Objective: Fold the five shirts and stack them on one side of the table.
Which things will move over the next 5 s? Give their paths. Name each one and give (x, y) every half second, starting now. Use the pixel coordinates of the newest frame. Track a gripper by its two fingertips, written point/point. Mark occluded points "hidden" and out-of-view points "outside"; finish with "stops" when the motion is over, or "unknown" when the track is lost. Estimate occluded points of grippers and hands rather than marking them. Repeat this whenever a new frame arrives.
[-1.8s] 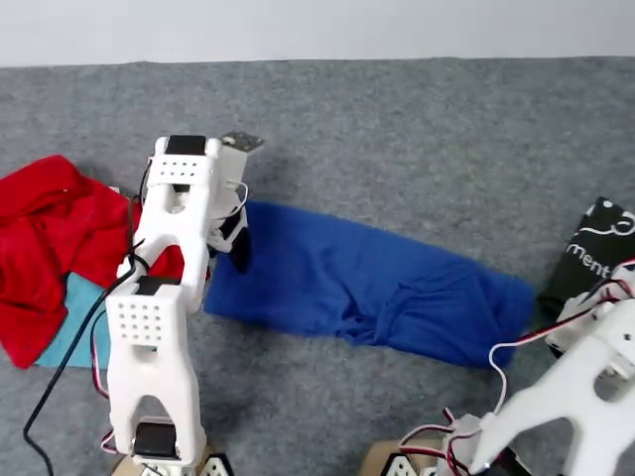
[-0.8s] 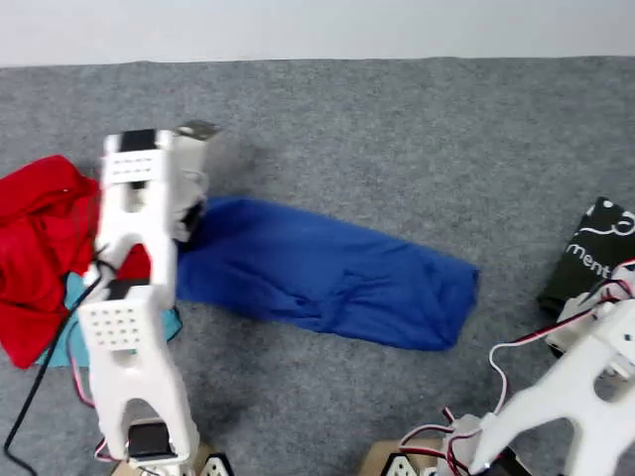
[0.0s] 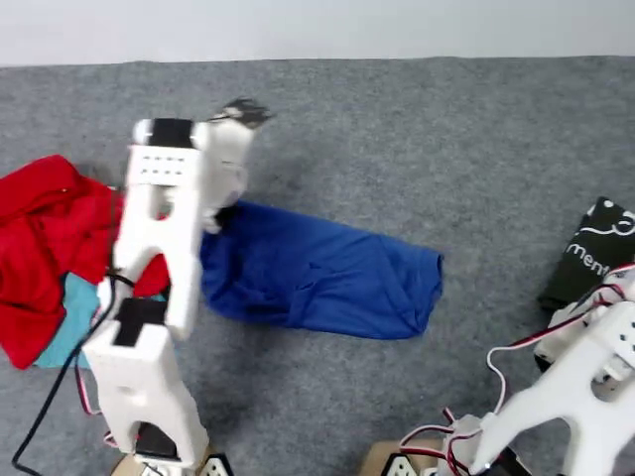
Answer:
dark blue shirt: (317, 273) (355, 282) (363, 281) (371, 283) (375, 283) (377, 286) (377, 293) stops
left gripper: (218, 228)/(210, 225) (337, 252)/(330, 247) (387, 273)/(382, 266) (415, 296)/(411, 288) (384, 271)/(377, 264) (372, 271)/(364, 263) (390, 308)/(385, 297) (384, 316)/(379, 305) (343, 284)/(334, 275) (312, 257)/(299, 249) (318, 250)/(303, 238)
right gripper: (542, 369)/(556, 378) (536, 373)/(550, 383) (567, 404)/(575, 416) (576, 414)/(585, 425) (576, 414)/(585, 425) (574, 411)/(583, 423) (568, 406)/(577, 418) (565, 403)/(573, 415) (565, 403)/(573, 415) (563, 401)/(573, 413) (557, 394)/(568, 405)

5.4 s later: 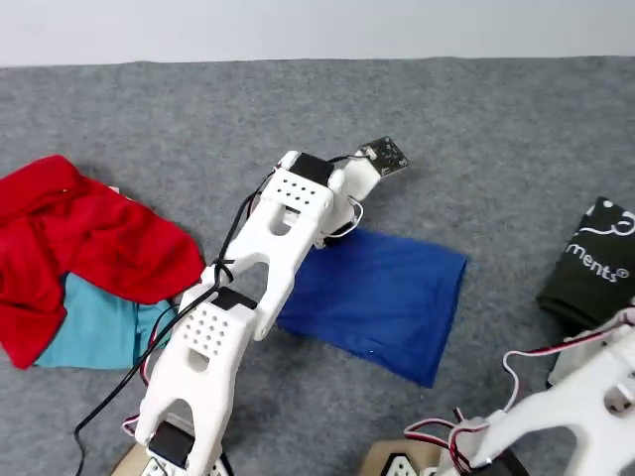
dark blue shirt: (374, 297) (373, 296) (373, 296) (373, 296) (373, 296) (373, 296) (372, 292) (367, 245) (363, 225) (360, 215) (359, 211)
left gripper: (323, 245)/(307, 230) (319, 223)/(301, 207) (278, 181)/(259, 172) (157, 213)/(138, 208) (99, 246)/(79, 245) (92, 253)/(72, 252) (93, 255)/(73, 254) (93, 256)/(73, 255) (95, 259)/(76, 258) (98, 263)/(78, 262) (99, 265)/(79, 264)
right gripper: (553, 388)/(565, 399) (551, 386)/(563, 397) (528, 366)/(546, 376) (463, 325)/(489, 331) (420, 289)/(453, 294) (405, 280)/(442, 281) (408, 273)/(429, 274) (404, 219)/(419, 215) (400, 190)/(418, 184) (396, 170)/(419, 165) (380, 158)/(404, 164)

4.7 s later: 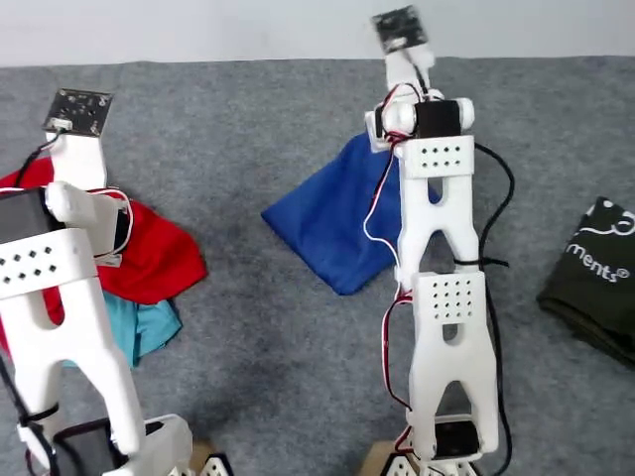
dark blue shirt: (359, 211) (359, 211) (359, 211) (359, 211) (359, 211) (360, 212) (360, 213) (419, 188) (495, 176) (552, 206) (584, 227)
right gripper: (395, 163)/(420, 157) (370, 155)/(394, 169) (360, 175)/(390, 194) (352, 206)/(382, 220) (350, 211)/(377, 223) (354, 210)/(374, 219) (360, 208)/(372, 213) (426, 179)/(436, 184) (510, 170)/(520, 174) (571, 200)/(581, 205) (605, 222)/(613, 227)

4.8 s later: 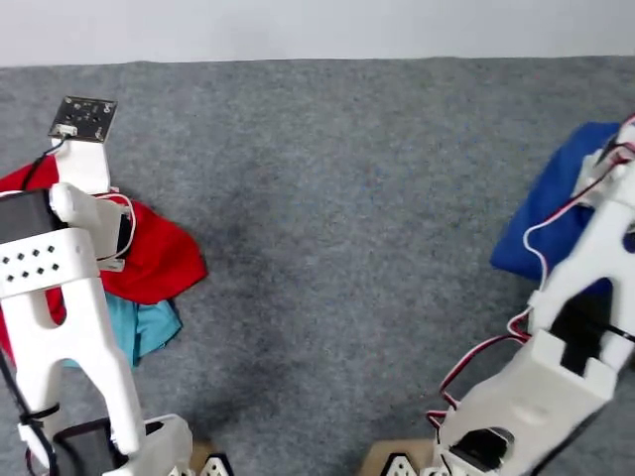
dark blue shirt: (576, 214) (595, 245) (610, 271) (615, 274) (619, 277) (618, 277) (617, 276) (613, 271) stops
left gripper: (102, 270)/(82, 269) (102, 270)/(82, 269) (103, 271)/(83, 270) (106, 276)/(87, 275) (111, 281)/(91, 278) (119, 280)/(99, 278) (127, 280)/(107, 277) stops
right gripper: (596, 211)/(606, 216) (618, 238)/(622, 244) (633, 262)/(633, 269) (633, 275)/(633, 284) (633, 283)/(633, 293) (633, 272)/(633, 283) (633, 261)/(633, 273) (633, 251)/(633, 263) outside outside outside

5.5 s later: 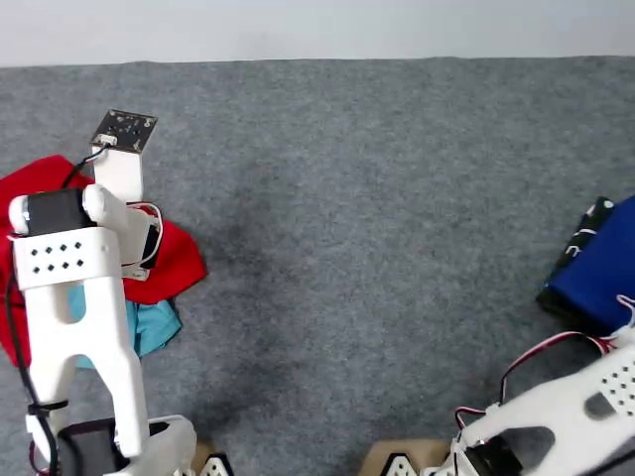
red shirt: (74, 250) (74, 250) (74, 250) (74, 250) (74, 250) (74, 250) (80, 244) (90, 234) (99, 224) (122, 256) (144, 287)
left gripper: (127, 280)/(107, 277) (127, 280)/(107, 277) (126, 280)/(106, 277) (125, 280)/(105, 277) (98, 273)/(71, 279) (57, 261)/(24, 276) (55, 248)/(27, 262) (77, 234)/(58, 241) (99, 220)/(89, 221) (99, 268)/(82, 273) (99, 316)/(74, 325)
right gripper: outside outside outside (560, 273)/(582, 284) (533, 310)/(559, 320) (512, 342)/(540, 351) (509, 348)/(536, 356) (508, 349)/(536, 357) (507, 350)/(535, 358) (456, 347)/(484, 344) (406, 343)/(433, 330)

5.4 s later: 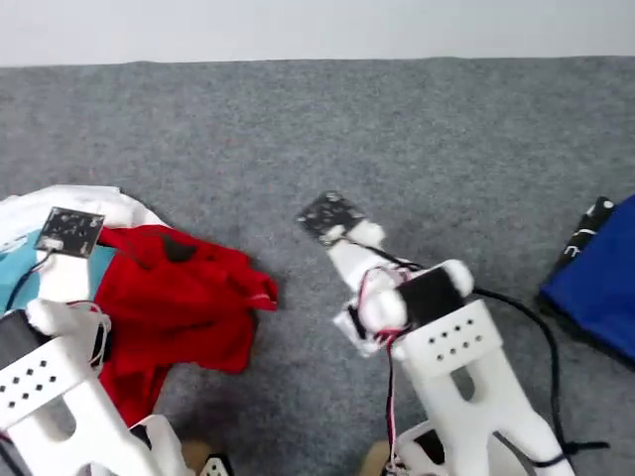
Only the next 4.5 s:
red shirt: (162, 312) (162, 312) (162, 312) (163, 312) (176, 309) (231, 299) (276, 292) (277, 297) (267, 295) (241, 313)
left gripper: (99, 355)/(68, 366) (99, 356)/(67, 368) (98, 357)/(65, 369) (91, 355)/(61, 367) (90, 349)/(62, 359) (131, 329)/(99, 332) (182, 313)/(145, 308) (268, 313)/(227, 296) (109, 248)/(72, 253) (8, 278)/(0, 297)
right gripper: (365, 340)/(392, 319) (287, 336)/(312, 307) (227, 323)/(249, 292) (245, 289)/(259, 273) (279, 265)/(286, 258) (364, 231)/(371, 224) (430, 207)/(438, 201) (425, 228)/(433, 221) (396, 223)/(404, 214) (216, 226)/(221, 215)

